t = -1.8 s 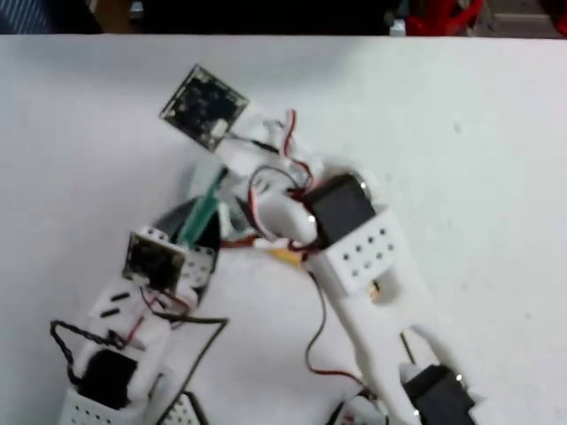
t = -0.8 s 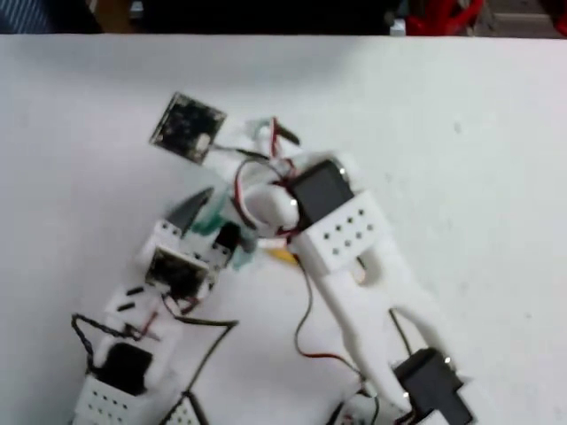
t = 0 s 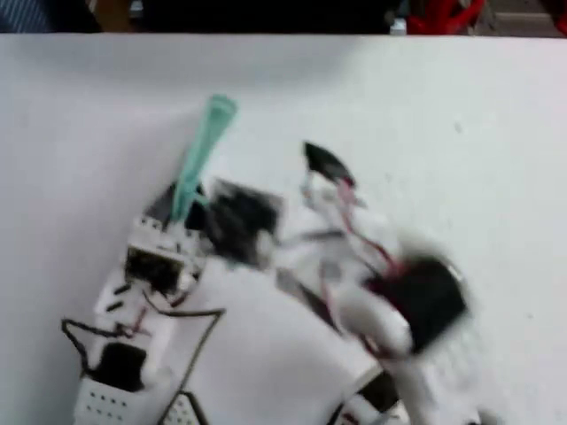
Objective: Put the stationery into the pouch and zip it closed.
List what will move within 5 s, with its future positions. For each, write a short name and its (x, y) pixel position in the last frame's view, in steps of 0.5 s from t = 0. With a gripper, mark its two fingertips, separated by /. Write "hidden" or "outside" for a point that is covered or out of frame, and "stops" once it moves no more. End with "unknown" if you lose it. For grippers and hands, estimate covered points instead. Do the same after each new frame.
translucent pouch with mint zipper: (206, 175) (183, 179) (206, 174) (158, 172) (150, 172) (147, 172) (147, 172) (183, 168) (222, 168) (225, 166) (227, 167)
black pen with red cap: (278, 236) (278, 236) (278, 236) (278, 236) (277, 235) (276, 234) (268, 235) (332, 152) (333, 84) (267, 50) hidden
pastel pink and lavender pen: hidden (312, 243) (312, 243) (312, 243) (309, 246) (303, 251) (296, 259) (303, 257) stops
yellow pen: hidden (324, 273) (324, 273) (324, 273) (325, 273) (325, 274) (322, 285) stops
left gripper: (175, 182)/(198, 183) (144, 195)/(168, 188) (180, 184)/(196, 184) (127, 172)/(143, 168) (116, 172)/(133, 168) (112, 173)/(129, 169) (112, 173)/(129, 169) (159, 174)/(177, 173) (189, 173)/(212, 174) (193, 172)/(216, 173) (197, 170)/(221, 172)
right gripper: (242, 221)/(306, 143) (374, 212)/(418, 165) (337, 227)/(377, 189) (306, 237)/(328, 200) (282, 245)/(294, 214) (276, 243)/(280, 223) (262, 239)/(265, 228) (324, 154)/(335, 145) (324, 92)/(338, 84) (255, 47)/(271, 43) (232, 51)/(254, 45)

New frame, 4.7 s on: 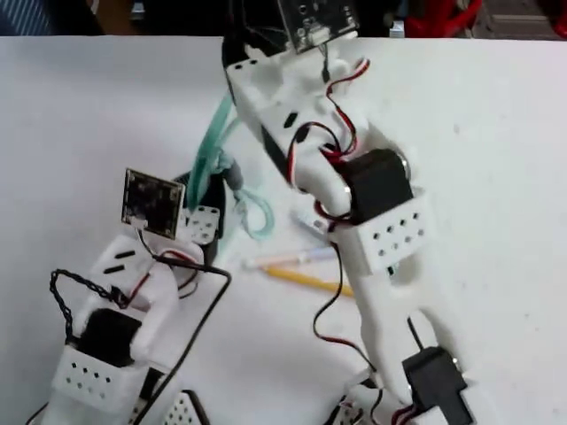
translucent pouch with mint zipper: (225, 166) (229, 167) (233, 168) (229, 164) (225, 160) (224, 157) (223, 154) (222, 152) (223, 153) (232, 160) (246, 170)
green and white glue stick: (383, 251) (383, 251) (383, 251) (383, 251) (383, 251) (383, 251) (383, 251) (384, 250) (388, 237) (378, 174) (339, 99)
left gripper: (193, 172)/(216, 173) (200, 169)/(224, 172) (206, 166)/(232, 171) (199, 170)/(224, 170) (191, 174)/(215, 169) (190, 165)/(213, 162) (189, 157)/(211, 156) (189, 152)/(209, 151) (190, 153)/(210, 153) (201, 166)/(221, 166) (215, 185)/(236, 185)
right gripper: (233, 32)/(250, 28) (231, 64)/(256, 57) (229, 97)/(263, 85) (287, 106)/(323, 93) (346, 115)/(383, 102) (355, 161)/(392, 150) (365, 206)/(400, 198) (373, 234)/(403, 228) (377, 222)/(398, 218) (361, 155)/(386, 148) (315, 81)/(346, 67)

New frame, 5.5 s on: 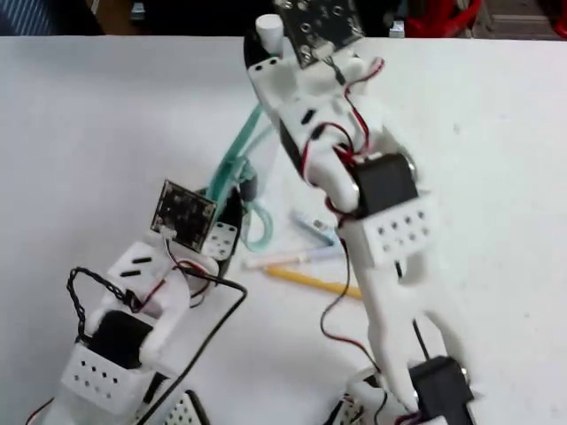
translucent pouch with mint zipper: (246, 170) (246, 170) (236, 167) (234, 165) (237, 165) (228, 161) (222, 159) stops
green and white glue stick: (275, 48) (274, 55) (250, 89) hidden hidden hidden hidden hidden hidden hidden hidden
small light blue eraser: (315, 228) (315, 228) (315, 228) (315, 228) (315, 228) (315, 228) hidden hidden hidden hidden (275, 87)
left gripper: (215, 185)/(236, 185) (215, 185)/(236, 185) (203, 184)/(226, 181) (201, 180)/(231, 182) (202, 178)/(237, 184) (186, 180)/(226, 179) (175, 181)/(220, 175) stops
right gripper: (252, 31)/(284, 28) (254, 37)/(287, 32) (261, 91)/(300, 76) (306, 102)/(355, 87) (336, 135)/(380, 122) (326, 197)/(360, 182) (315, 227)/(339, 209) (308, 237)/(322, 218) (301, 195)/(315, 179) (293, 153)/(308, 141) (263, 97)/(282, 89)

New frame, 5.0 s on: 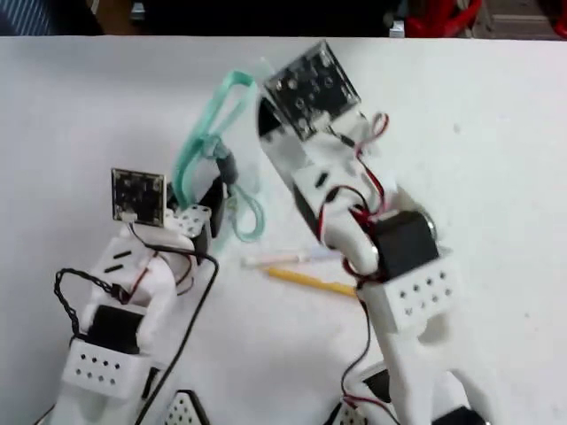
translucent pouch with mint zipper: (222, 159) (220, 159) (216, 158) (224, 160) (223, 158) (211, 154) stops
small light blue eraser: (275, 87) (236, 48) (221, 71) hidden hidden hidden hidden hidden hidden hidden hidden
pastel pink and lavender pen: (300, 257) (300, 257) (300, 257) (300, 257) (300, 257) (300, 257) (300, 257) (312, 253) (338, 225) (324, 128) (249, 38)
left gripper: (175, 181)/(220, 175) (175, 181)/(220, 175) (175, 181)/(223, 176) (175, 181)/(223, 176) (175, 181)/(219, 175) (174, 181)/(208, 174) stops
right gripper: (263, 97)/(282, 89) (225, 54)/(248, 50) (212, 78)/(234, 74) (229, 76)/(262, 66) (283, 97)/(298, 94) (311, 237)/(330, 215) (292, 267)/(299, 243) (303, 259)/(309, 243) (329, 229)/(337, 219) (315, 131)/(330, 125) (239, 42)/(258, 40)

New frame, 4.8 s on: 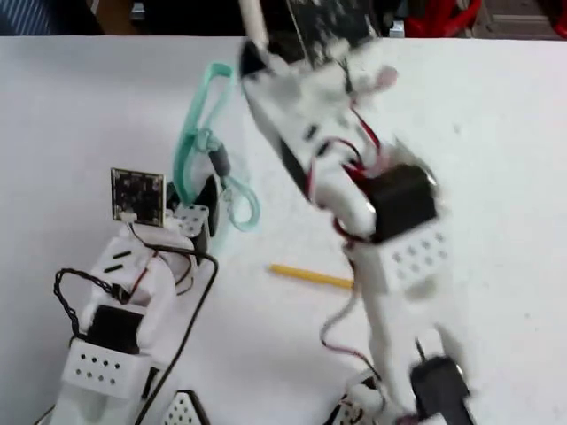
translucent pouch with mint zipper: (213, 154) (213, 154) (213, 154) (213, 154) (211, 154) (204, 152) (204, 152) (225, 157) (239, 160) (236, 160) (230, 158)
pastel pink and lavender pen: (259, 37) (234, 39) (214, 40) hidden hidden hidden hidden hidden hidden hidden hidden
yellow pen: (325, 279) (325, 279) (325, 279) (325, 279) (325, 279) (325, 279) (325, 279) (361, 171) (352, 78) (282, 40) (245, 48)
left gripper: (174, 181)/(212, 174) (174, 181)/(212, 174) (174, 181)/(212, 174) (174, 181)/(212, 174) (172, 180)/(210, 174) (165, 179)/(203, 170) (165, 179)/(203, 170) (191, 181)/(223, 179) (209, 182)/(236, 185) (207, 181)/(235, 183) (200, 179)/(230, 181)
right gripper: (249, 41)/(268, 38) (224, 45)/(243, 42) (212, 45)/(238, 40) (269, 52)/(321, 40) (370, 156)/(405, 138) (325, 271)/(346, 241) (304, 284)/(310, 265) (344, 173)/(358, 160) (337, 75)/(358, 68) (268, 32)/(291, 28) (238, 54)/(267, 46)

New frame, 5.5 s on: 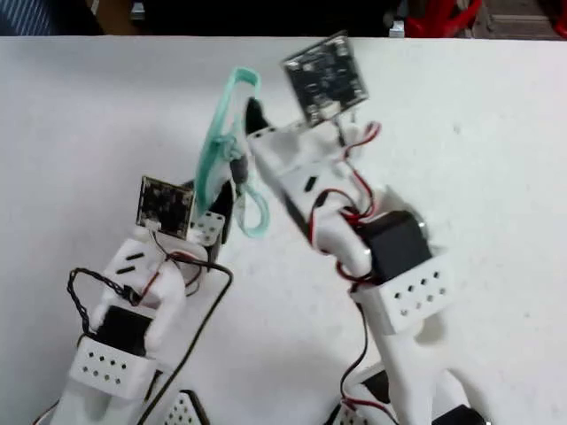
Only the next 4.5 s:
translucent pouch with mint zipper: (230, 158) (228, 157) (223, 155) (229, 156) (228, 154) (221, 151) (220, 149) (216, 149) (210, 150) (215, 152)
left gripper: (198, 179)/(229, 181) (197, 179)/(227, 181) (196, 179)/(225, 181) (202, 180)/(235, 186) (194, 182)/(226, 182) (184, 182)/(213, 174) (182, 181)/(212, 173) (181, 181)/(210, 173) (178, 181)/(206, 174) (186, 179)/(218, 180)
right gripper: (252, 97)/(299, 76) (225, 149)/(264, 119) (207, 171)/(236, 142) (225, 163)/(247, 142) (233, 161)/(249, 145) (248, 121)/(260, 107) (259, 93)/(274, 73) (238, 117)/(264, 85) (212, 133)/(248, 92) (213, 151)/(237, 122)

